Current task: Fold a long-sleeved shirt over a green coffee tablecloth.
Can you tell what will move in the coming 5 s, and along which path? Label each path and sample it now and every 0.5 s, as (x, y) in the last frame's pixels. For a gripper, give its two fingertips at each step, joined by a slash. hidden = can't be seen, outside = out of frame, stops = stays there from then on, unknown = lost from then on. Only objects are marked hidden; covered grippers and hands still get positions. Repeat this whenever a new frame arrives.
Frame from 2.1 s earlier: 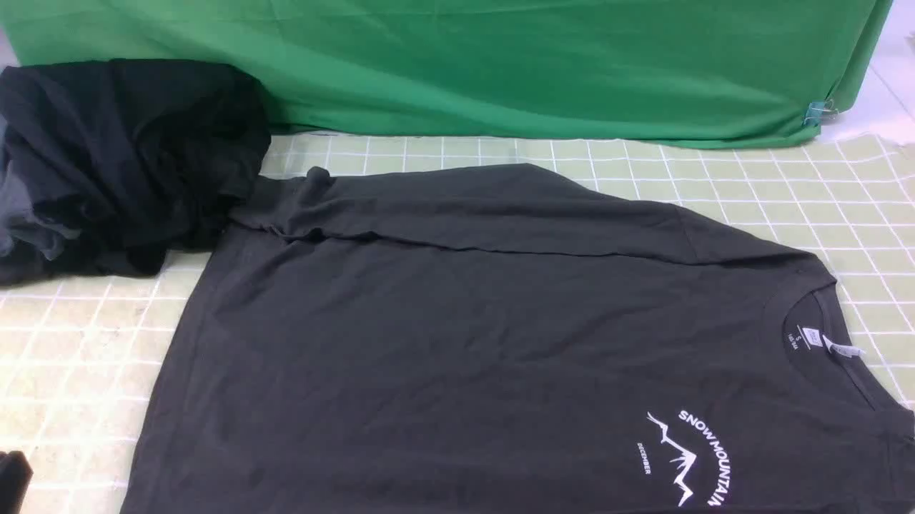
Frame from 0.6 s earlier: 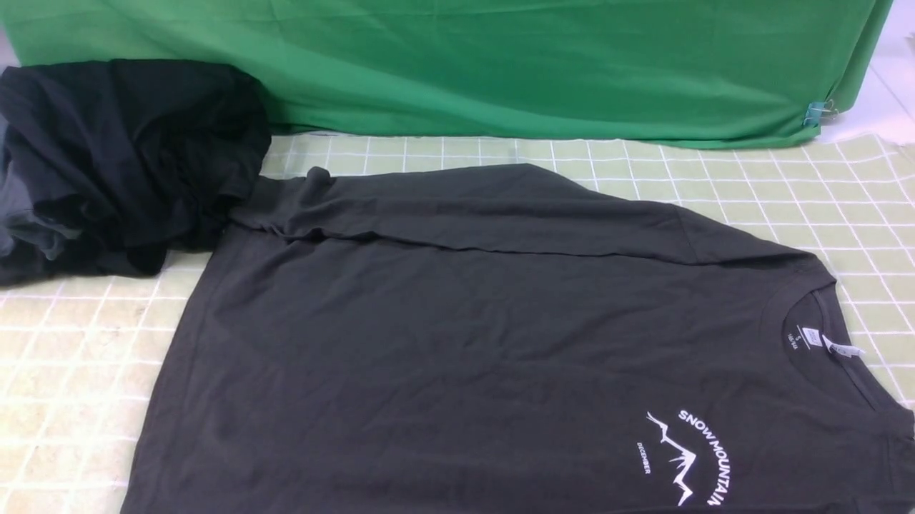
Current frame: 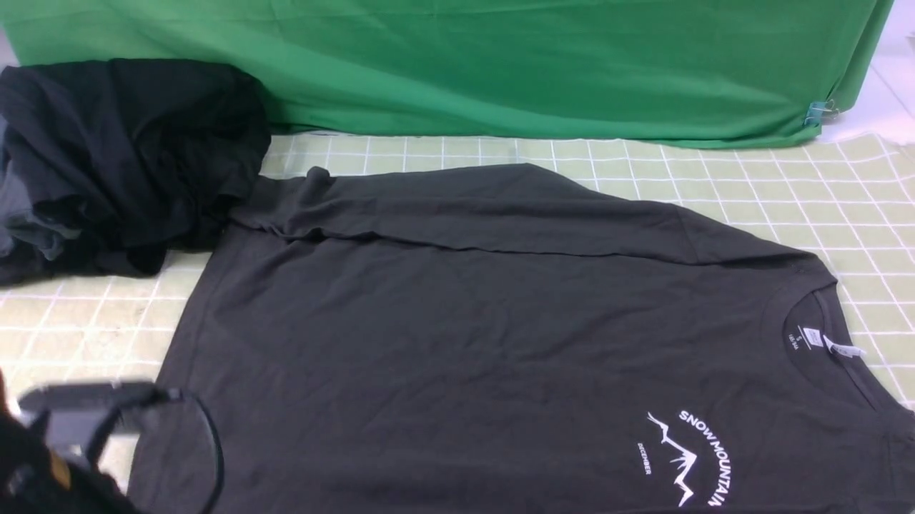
dark grey long-sleeved shirt: (493, 366) (493, 366) (493, 366) (493, 366) (472, 357) (475, 358) (475, 358) (480, 361) (489, 366) stops
robot's left gripper: outside outside outside (210, 456)/(213, 456) (195, 199)/(197, 199) (226, 246)/(228, 246) (237, 248)/(239, 248) (243, 275)/(245, 275) (246, 287)/(249, 288) (179, 268)/(226, 276) (253, 218)/(300, 211)
robot's right gripper: outside (881, 355)/(883, 355) (867, 346)/(870, 345) (866, 347)/(869, 346) (836, 404)/(842, 400) (621, 511)/(651, 464) outside/(602, 495) outside outside outside outside/(731, 477)

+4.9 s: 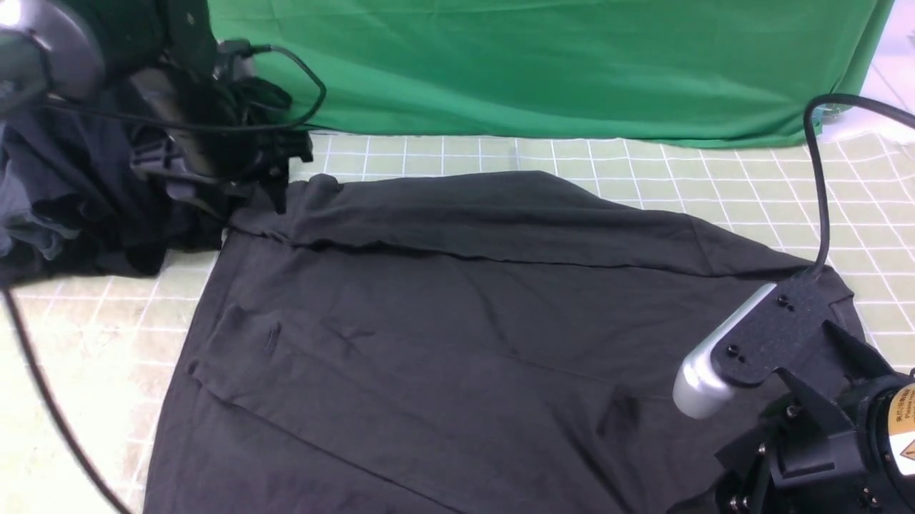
robot's left gripper: (245, 201)/(293, 197) (279, 226)/(314, 216) (288, 206)/(289, 206) (252, 198)/(254, 198) (235, 379)/(237, 379) (199, 423)/(237, 421) (200, 292)/(270, 289) (224, 181)/(226, 181) (264, 213)/(305, 211) (270, 212)/(275, 212) (248, 209)/(249, 208)
robot's right gripper: outside/(732, 478) outside/(731, 476) outside/(731, 476) outside/(735, 473) (684, 505)/(731, 460) (678, 493)/(725, 449) (796, 309)/(850, 285) (815, 274)/(819, 274) (688, 201)/(730, 194) (553, 223)/(593, 208) (539, 231)/(577, 216)

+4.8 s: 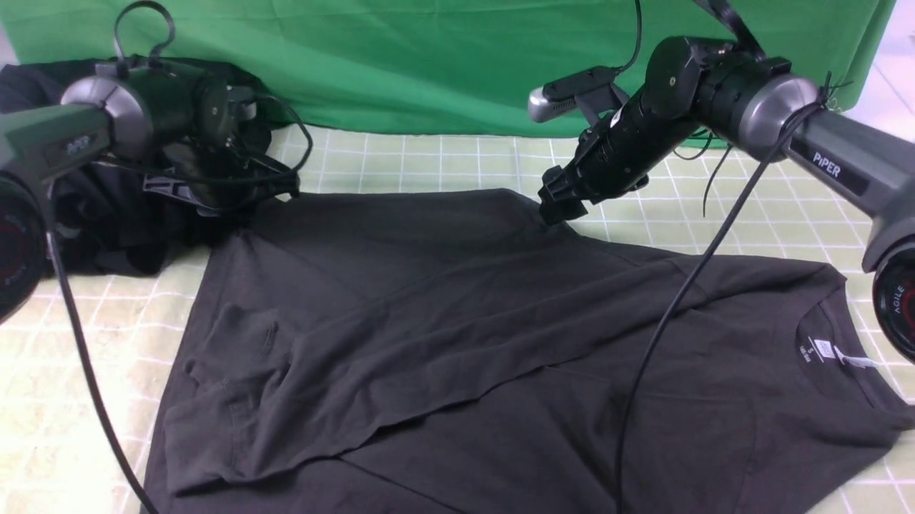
dark grey long-sleeved shirt: (488, 370) (486, 367) (479, 358) (479, 360) (479, 361) (479, 363) (479, 363) (476, 374) (484, 345) (485, 297) (483, 290)
robot's left gripper: (256, 210)/(257, 210) (247, 206)/(248, 206) (236, 168)/(236, 168) (186, 151)/(223, 152) (192, 290)/(192, 290) outside outside outside (100, 368)/(105, 367) (223, 152)/(227, 152) (240, 176)/(255, 175)
robot's right gripper: (543, 226)/(582, 211) (520, 244)/(549, 231) (554, 203)/(560, 201) (614, 160)/(651, 146) (737, 255)/(745, 252) outside/(714, 507) outside outside (702, 446)/(704, 443) (626, 213)/(628, 212) (583, 209)/(598, 200)

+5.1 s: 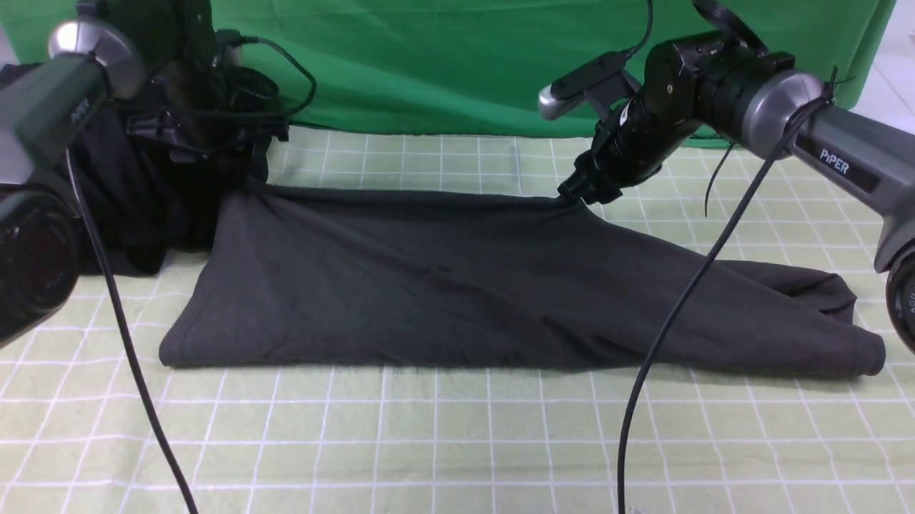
dark grey long-sleeved shirt: (483, 291) (480, 288) (482, 289) (483, 290) (495, 286) (489, 291) (490, 292) (493, 294) (496, 297) (501, 297) (539, 301)
robot's left gripper: (228, 160)/(255, 160) (243, 75)/(251, 75) (267, 322)/(267, 322) (266, 333)/(267, 333) (265, 336)/(266, 336) (261, 325)/(261, 325) (282, 314)/(283, 314) (284, 328)/(284, 328) (284, 325)/(284, 325) (249, 260)/(250, 260) (234, 277)/(234, 277)
robot's right gripper: (582, 205)/(603, 193) (755, 142)/(755, 142) (793, 293)/(837, 290) (797, 323)/(801, 323) (815, 270)/(821, 269) (873, 223)/(901, 219) (871, 321)/(885, 321) (851, 357)/(864, 357) (884, 366)/outside (863, 318)/outside (847, 351)/(858, 351)

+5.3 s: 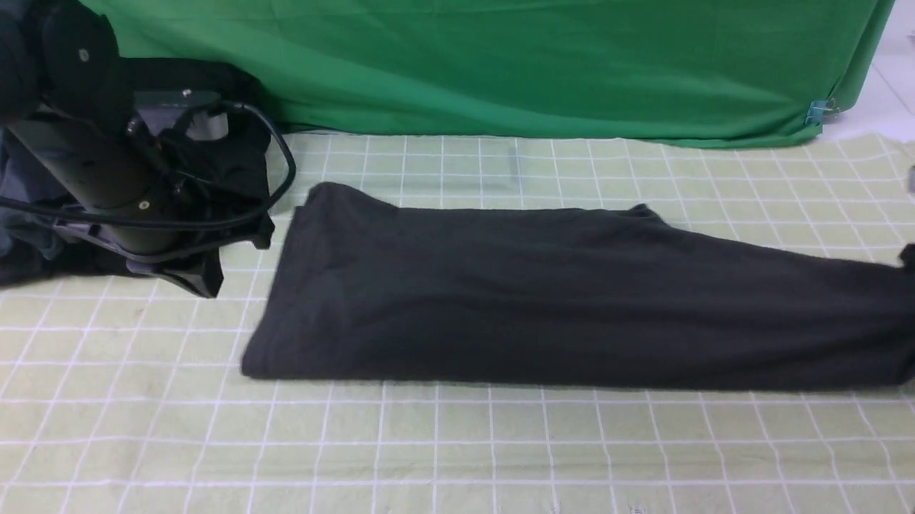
dark grey long-sleeved shirt: (562, 303) (545, 294) (478, 290) (463, 291) (449, 293) (449, 293) (443, 294) (438, 296) stops
robot's left gripper: (225, 270)/(225, 270) (220, 250)/(220, 250) (224, 251)/(224, 251) (224, 251)/(224, 251) (241, 240)/(242, 240) (277, 296)/(319, 289) (297, 310)/(301, 310) (270, 312)/(282, 312) (258, 266)/(303, 263) (342, 346)/(342, 346) (301, 335)/(301, 335)
robot's right gripper: outside (835, 176)/(839, 176) (437, 215)/(440, 215) (300, 274)/(317, 273) (440, 171)/(464, 162) (623, 234)/(624, 234) (628, 250)/(629, 249) (619, 262)/(624, 259) (592, 272)/(603, 267) (555, 363)/(555, 363) (601, 379)/(601, 379)

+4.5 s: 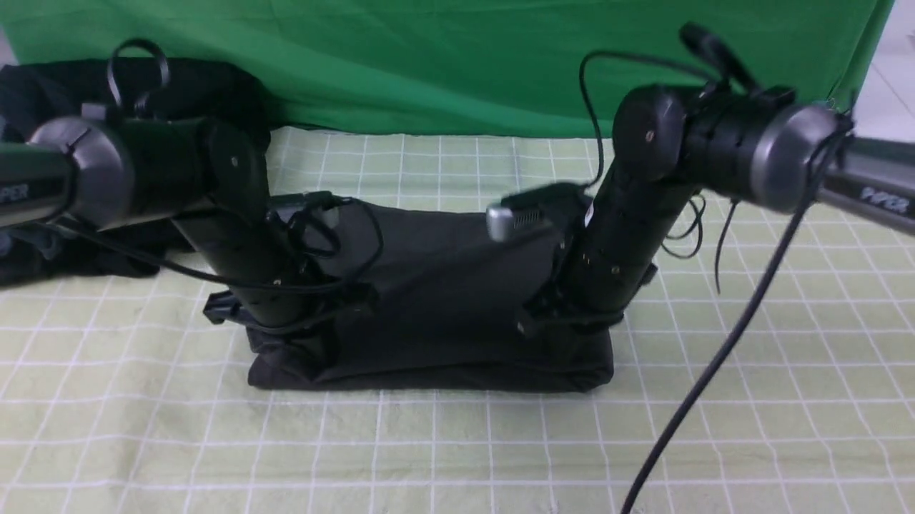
robot's left gripper: (342, 346)/(342, 346) (301, 335)/(301, 335) (307, 285)/(307, 285) (236, 246)/(236, 246) outside outside outside outside outside (9, 457)/(10, 457) (10, 457)/(12, 457)
robot's right gripper: (555, 363)/(555, 363) (601, 379)/(601, 379) (575, 321)/(575, 320) (643, 298)/(643, 298) outside outside outside stops

